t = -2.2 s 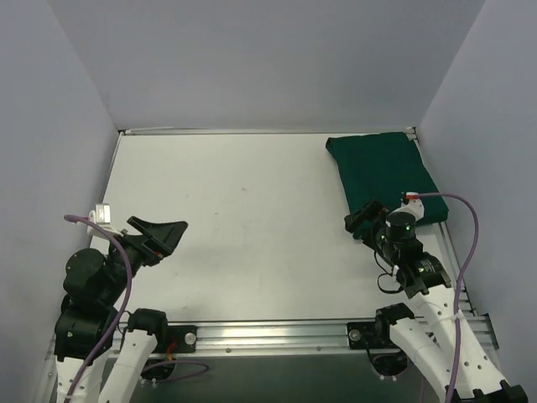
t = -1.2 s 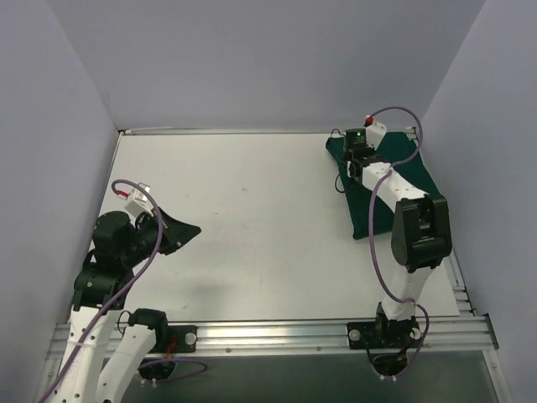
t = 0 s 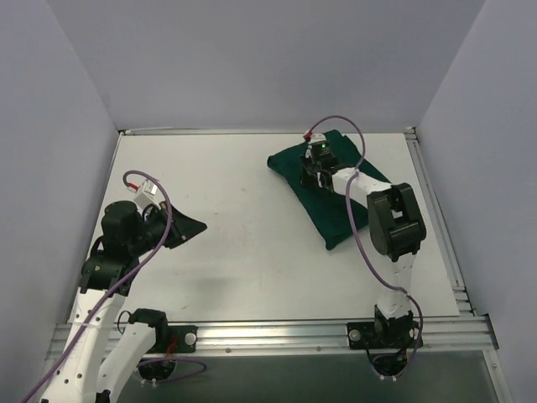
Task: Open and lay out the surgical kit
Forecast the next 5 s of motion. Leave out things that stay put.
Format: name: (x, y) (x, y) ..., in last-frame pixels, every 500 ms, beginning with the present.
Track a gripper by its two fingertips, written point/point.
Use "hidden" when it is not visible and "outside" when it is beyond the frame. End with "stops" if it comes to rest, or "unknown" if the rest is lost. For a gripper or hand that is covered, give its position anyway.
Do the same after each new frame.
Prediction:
dark green surgical drape: (331, 186) (293, 210) (288, 211) (285, 210) (279, 204) (276, 192) stops
left gripper: (207, 225)/(206, 228) (209, 211)/(208, 214) (214, 194)/(212, 197) (219, 196)/(216, 199) (224, 193)/(221, 197) (218, 186)/(211, 192) (214, 181)/(206, 188) (235, 187)/(225, 194) (264, 212)/(252, 221) (278, 215)/(267, 226) (295, 218)/(284, 230)
right gripper: (302, 179)/(308, 186) (304, 196)/(310, 203) (352, 188)/(355, 194) (351, 209)/(355, 215) (339, 204)/(343, 210) (335, 188)/(342, 194) (335, 186)/(348, 192) (335, 204)/(351, 213) (329, 220)/(342, 229) (328, 217)/(337, 224) (329, 209)/(332, 213)

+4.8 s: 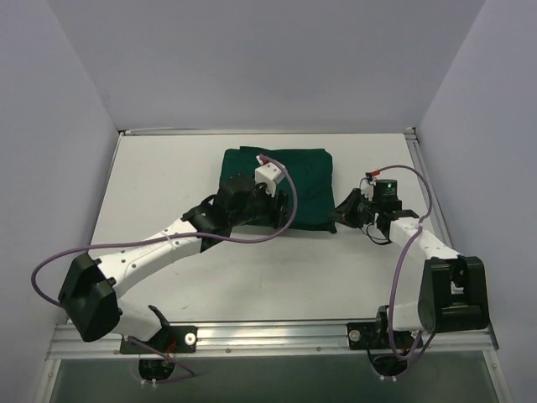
dark green surgical drape: (275, 189) (275, 189) (275, 189) (260, 186) (233, 188) (218, 191) (218, 191) (218, 191) (218, 191) (266, 194) (272, 194)
left gripper: (286, 217)/(277, 228) (311, 220)/(298, 233) (330, 200)/(323, 210) (221, 159)/(218, 164) (154, 158)/(147, 169) (152, 178)/(137, 194) (165, 182)/(146, 200) (168, 181)/(149, 200) (173, 181)/(152, 202) (180, 181)/(156, 205) (183, 186)/(158, 208)
right gripper: (329, 216)/(332, 219) (328, 197)/(331, 202) (328, 197)/(331, 201) (329, 183)/(342, 192) (291, 189)/(309, 192) (236, 203)/(251, 206) (219, 205)/(229, 211) (224, 201)/(229, 205) (265, 166)/(269, 170) (392, 162)/(397, 167) (370, 172)/(383, 180)

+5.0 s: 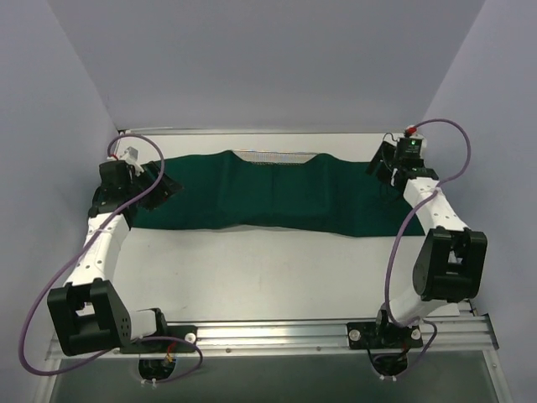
left gripper: (183, 186)/(159, 208) (185, 201)/(169, 212) (180, 177)/(163, 189) (182, 177)/(164, 189) (184, 179)/(167, 190) (187, 177)/(169, 189) (187, 173)/(169, 186) (194, 170)/(174, 186) (204, 166)/(182, 184) (203, 169)/(181, 185) (199, 169)/(178, 184)
right gripper: (368, 172)/(381, 181) (353, 180)/(364, 189) (365, 156)/(377, 166) (373, 156)/(383, 164) (380, 158)/(388, 163) (386, 153)/(391, 157) (387, 153)/(392, 155) (390, 155)/(394, 158) (390, 170)/(394, 174) (396, 222)/(400, 227) (378, 214)/(388, 218)

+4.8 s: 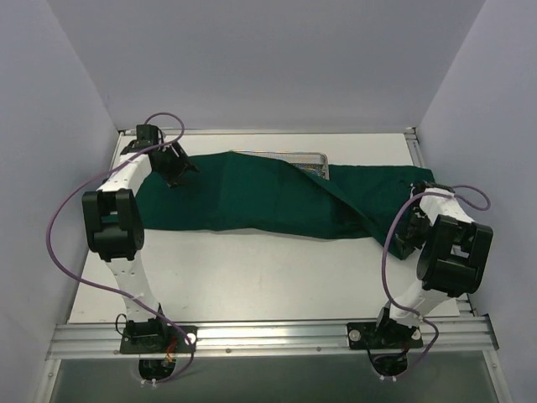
dark green surgical drape: (277, 199) (277, 199) (277, 199) (277, 199) (279, 204) (283, 210) (283, 211) (283, 211) (281, 209) stops
left gripper: (199, 170)/(177, 186) (201, 165)/(179, 181) (200, 172)/(178, 187) (198, 178)/(174, 194) (192, 181)/(168, 200) (188, 183)/(161, 206) (194, 180)/(167, 202) (193, 178)/(181, 187) (175, 175)/(169, 180) (151, 202)/(147, 205) (144, 217)/(140, 220)
right gripper: (399, 244)/(404, 249) (337, 157)/(356, 161) (297, 168)/(314, 169) (279, 173)/(289, 174) (273, 209)/(278, 211) (267, 257)/(280, 253) (282, 199)/(305, 199) (317, 186)/(342, 193) (337, 187)/(363, 202) (348, 202)/(374, 213) (369, 205)/(390, 217)

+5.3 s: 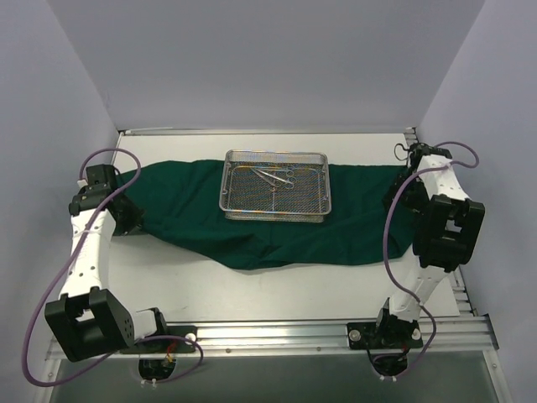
dark green surgical drape: (277, 212) (277, 212) (277, 214) (280, 221) (283, 225) (277, 228) (272, 233) (270, 235) stops
left gripper: (143, 222)/(139, 226) (151, 218)/(141, 224) (151, 218)/(142, 224) (151, 223)/(145, 227) (141, 233)/(138, 237) (131, 249)/(128, 253) (126, 247)/(118, 259) (133, 238)/(120, 254) (138, 235)/(125, 248) (137, 234)/(125, 244) (156, 210)/(147, 217)
right gripper: (385, 204)/(401, 217) (396, 221)/(405, 228) (419, 228)/(425, 232) (451, 239)/(456, 242) (368, 196)/(384, 202) (318, 187)/(339, 192) (304, 192)/(327, 196) (301, 190)/(325, 193) (299, 188)/(323, 191) (299, 188)/(323, 193) (326, 183)/(340, 188)

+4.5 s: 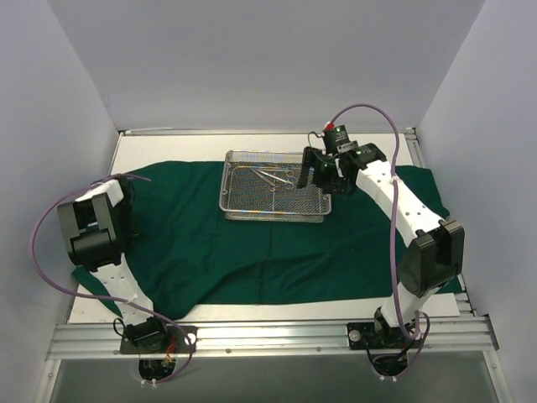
dark green surgical drape: (268, 235) (268, 235) (267, 233) (266, 225) (268, 212) (268, 211) (268, 210) (269, 213) (270, 221) (270, 225) (270, 226)
wire mesh tray: (275, 186) (275, 186) (275, 185) (276, 181) (275, 169) stops
steel scissors and forceps: (274, 177) (274, 177) (274, 177) (273, 173) (272, 163) stops
left gripper: (138, 234)/(125, 244) (157, 209)/(149, 216) (174, 186)/(169, 190) (174, 181)/(170, 184) (177, 167)/(170, 172) (166, 159)/(156, 170) (161, 179)/(151, 189) (159, 211)/(151, 217) (157, 229)/(150, 234) (151, 216)/(139, 227) (154, 212)/(143, 220)
right gripper: (300, 187)/(324, 193) (327, 182)/(341, 188) (351, 176)/(356, 181) (348, 160)/(353, 165) (350, 150)/(356, 156) (352, 151)/(363, 158) (364, 169)/(375, 176) (382, 198)/(391, 205) (390, 215)/(399, 223) (373, 206)/(391, 216) (387, 220)/(401, 229)

